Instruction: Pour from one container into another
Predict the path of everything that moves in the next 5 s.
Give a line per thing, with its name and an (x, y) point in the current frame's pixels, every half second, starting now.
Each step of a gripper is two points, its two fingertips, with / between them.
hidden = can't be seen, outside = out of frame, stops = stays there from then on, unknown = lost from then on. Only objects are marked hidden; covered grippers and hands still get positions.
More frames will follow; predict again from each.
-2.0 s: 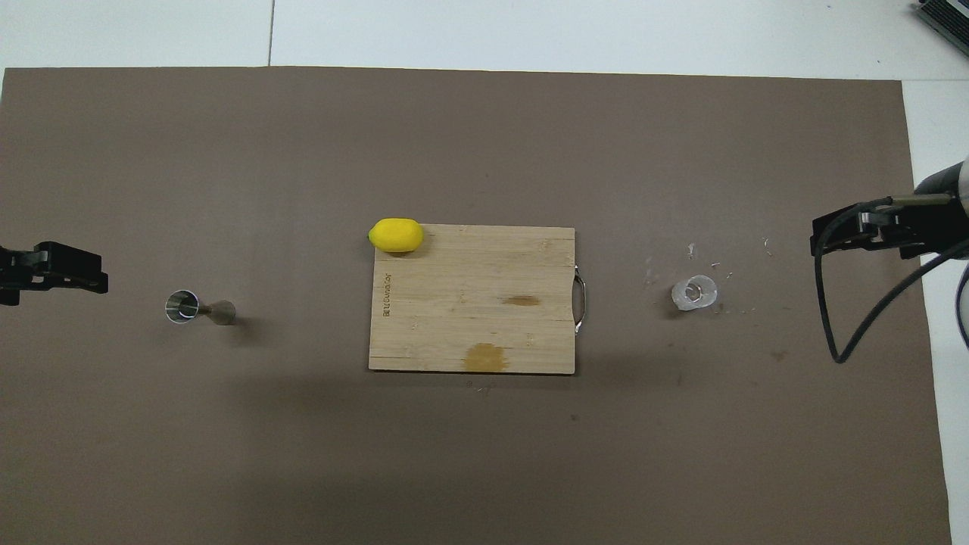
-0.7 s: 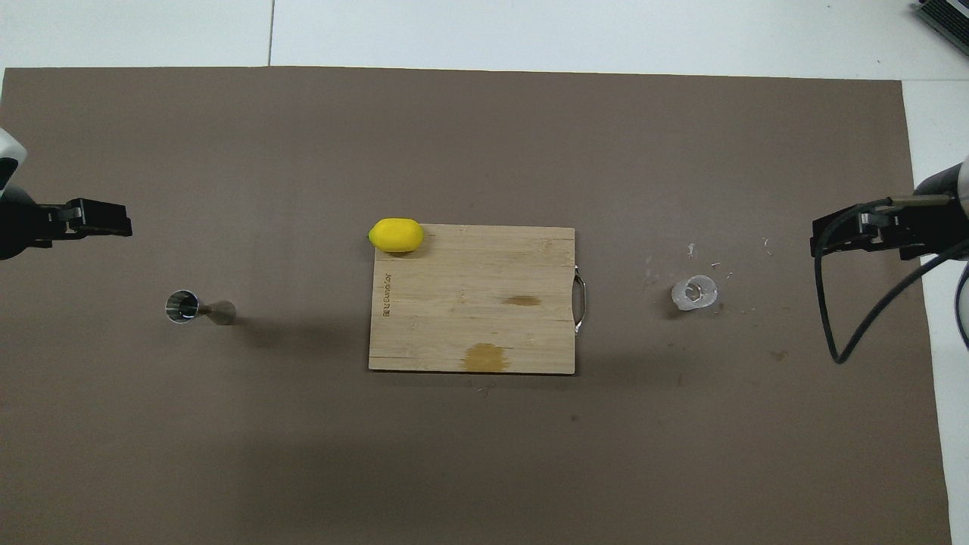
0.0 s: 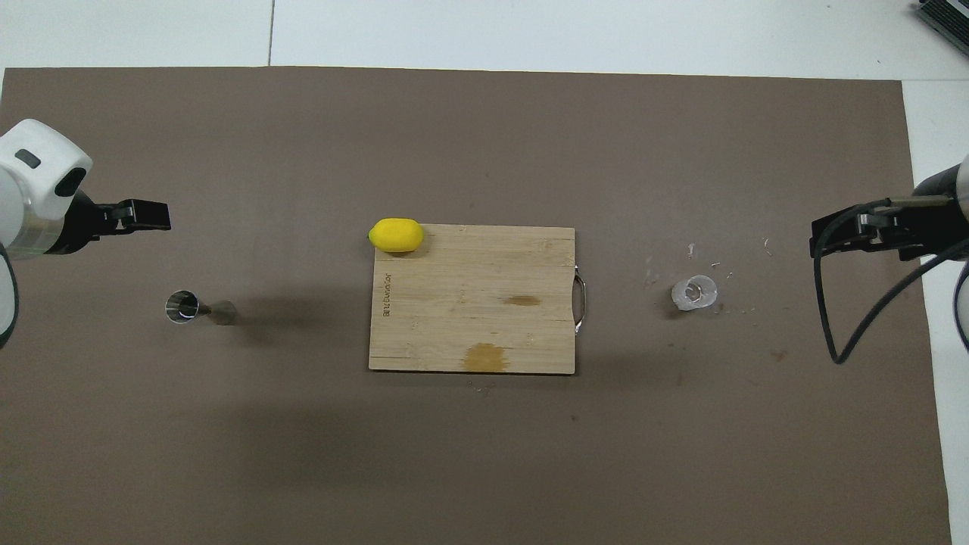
robot's left gripper: (163, 220)/(95, 230) (193, 267)/(124, 273) (193, 282)/(135, 276) (169, 282)/(138, 258) (132, 291)/(126, 245) (122, 305)/(127, 250) (153, 325)/(159, 267) (159, 339)/(163, 281) (165, 341)/(168, 283) (178, 341)/(183, 283) (181, 338)/(184, 284)

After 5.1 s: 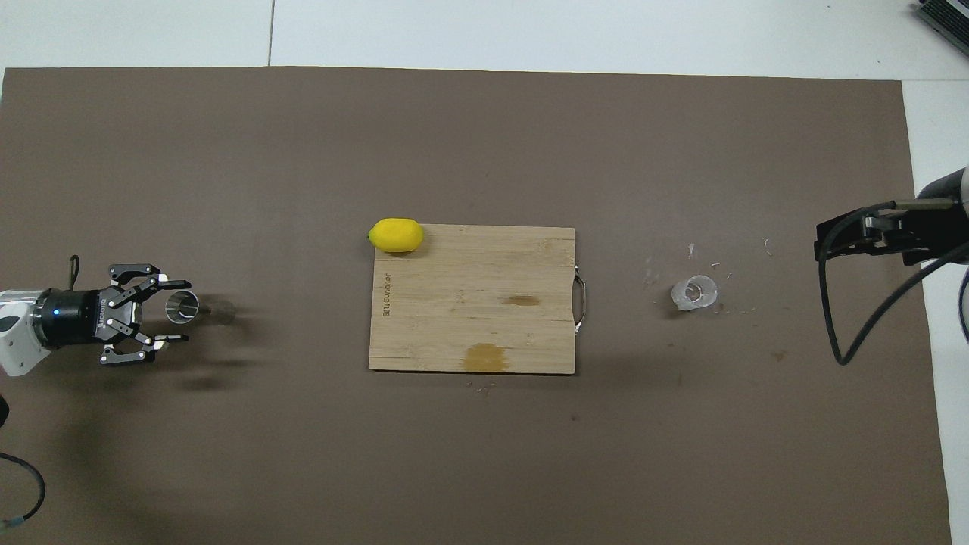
steel jigger: (198, 309) (198, 309) (198, 306) (199, 303) (204, 300) (235, 288) (302, 273) (403, 267) (481, 270) (531, 284) (529, 287)
robot's left gripper: (183, 335)/(185, 285) (184, 329)/(185, 284) (186, 320)/(186, 282) (189, 313)/(188, 281) (191, 313)/(190, 280) (213, 299)/(213, 266) (294, 282)/(298, 245) (401, 275)/(404, 238) (487, 277)/(485, 241) (545, 296)/(538, 262) (539, 297)/(531, 263)
robot's right gripper: (902, 254)/(823, 250) (903, 254)/(823, 250) (903, 254)/(824, 250) (903, 254)/(824, 250) (903, 255)/(824, 250) (904, 255)/(824, 250) (912, 255)/(832, 249) (904, 256)/(829, 226) (819, 263)/(775, 207) (781, 269)/(759, 212) (744, 286)/(732, 233)

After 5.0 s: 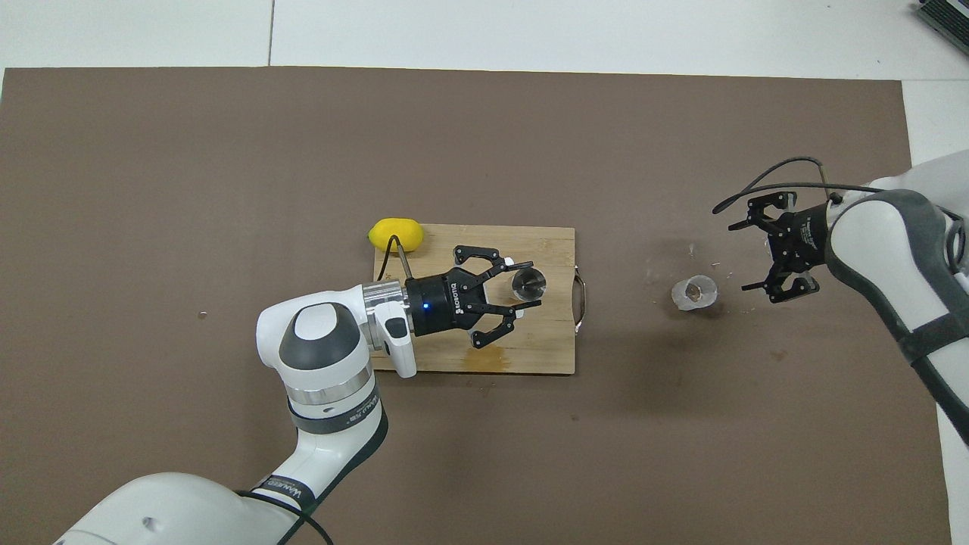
small clear cup: (693, 294) (693, 294) (693, 294) (693, 294) (693, 294) (693, 293) (694, 291) (690, 282) (643, 265) (591, 261) (566, 268)
robot's left gripper: (538, 296)/(531, 263) (547, 310)/(540, 278) (547, 310)/(539, 278) (548, 310)/(541, 278) (543, 305)/(535, 273) (538, 307)/(528, 268) (529, 317)/(514, 260) (529, 317)/(513, 260) (518, 318)/(502, 262) (494, 322)/(478, 267) (442, 329)/(429, 273)
robot's right gripper: (745, 285)/(733, 232) (729, 305)/(716, 255) (716, 313)/(704, 263) (707, 319)/(695, 270) (702, 315)/(692, 275) (699, 312)/(691, 277) (698, 302)/(693, 274) (701, 297)/(696, 269) (647, 279)/(644, 249) (594, 268)/(590, 234) (590, 278)/(580, 245)

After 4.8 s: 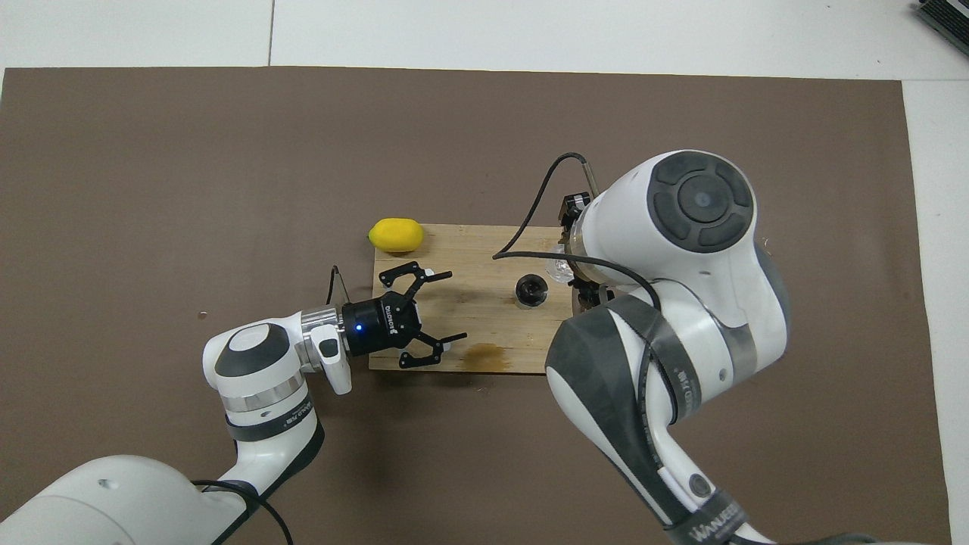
robot's left gripper: (464, 329)/(450, 273) (387, 332)/(378, 275) (274, 354)/(272, 296) (141, 357)/(149, 296) (74, 351)/(96, 288) (103, 321)/(125, 258) (150, 316)/(152, 258) (199, 314)/(169, 267) (198, 313)/(134, 293) (163, 278)/(90, 288) (130, 273)/(56, 288)
robot's right gripper: (582, 276)/(574, 242) (593, 279)/(580, 248) (590, 280)/(573, 250) (582, 283)/(565, 254) (581, 291)/(563, 263) (579, 292)/(561, 264) (578, 291)/(559, 263) (577, 285)/(558, 258) (577, 283)/(556, 257) (578, 281)/(556, 255) (581, 283)/(564, 254)

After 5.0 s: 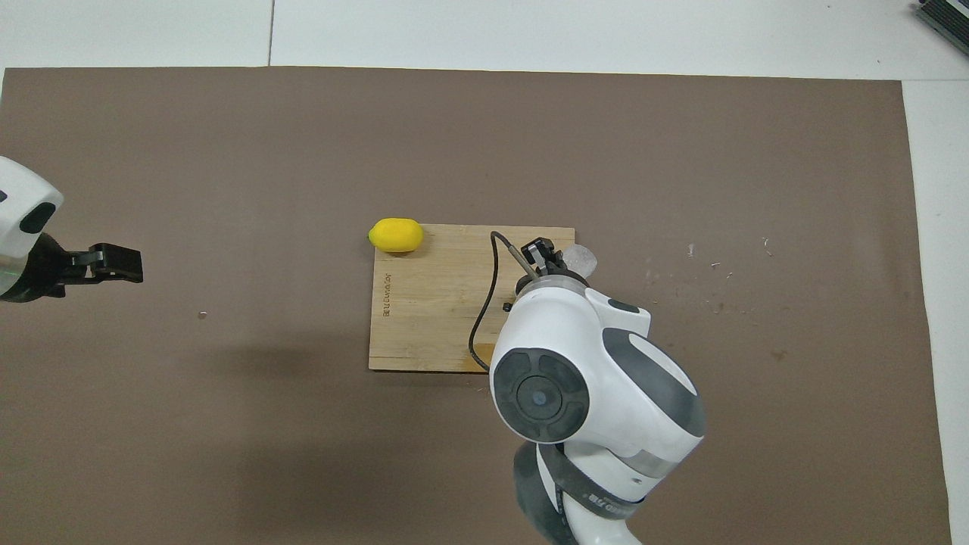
small clear cup: (577, 263) hidden (610, 274) (639, 275) (674, 277) (691, 284) stops
robot's left gripper: (133, 273)/(59, 287) (143, 274)/(69, 288) (131, 273)/(57, 289) (134, 276)/(58, 288) (149, 263)/(69, 269) (153, 246)/(74, 255) stops
robot's right gripper: (581, 283)/(564, 254) (592, 279)/(581, 247) (608, 283)/(604, 251) (645, 288)/(641, 258) (674, 288)/(671, 259) (700, 296)/(696, 268) (715, 309)/(706, 257) (747, 315)/(722, 263) (763, 309)/(707, 284) (813, 246)/(745, 230) (871, 230)/(796, 216)

